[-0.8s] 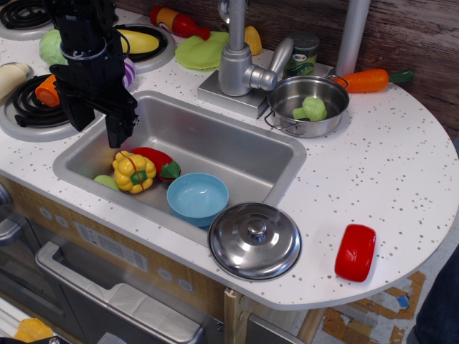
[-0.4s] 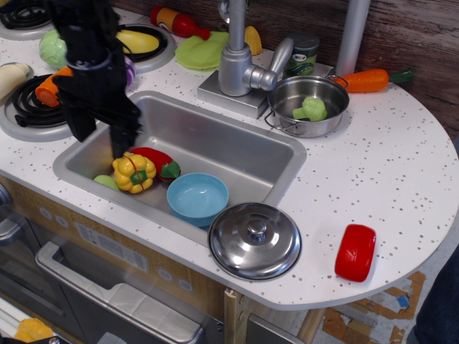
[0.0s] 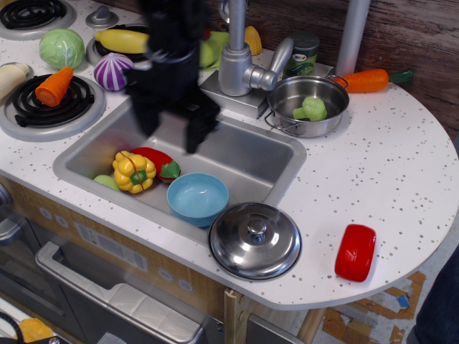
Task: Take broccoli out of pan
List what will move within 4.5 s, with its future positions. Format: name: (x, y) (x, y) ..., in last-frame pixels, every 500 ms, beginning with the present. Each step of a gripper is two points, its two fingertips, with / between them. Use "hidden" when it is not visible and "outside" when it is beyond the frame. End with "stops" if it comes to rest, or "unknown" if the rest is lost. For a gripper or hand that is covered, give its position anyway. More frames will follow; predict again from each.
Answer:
green toy broccoli: (311, 110) (311, 110) (311, 110) (311, 110) (310, 109) (309, 107) (313, 103) (324, 94) (337, 119) (344, 149)
black robot gripper: (148, 135)/(191, 152) (191, 121)/(234, 137) (235, 107)/(276, 121) (279, 93)/(318, 106) (288, 98)/(326, 110) (289, 108)/(326, 119) (293, 110)/(330, 123) (302, 102)/(341, 117) (314, 126)/(356, 140) (320, 145)/(364, 158)

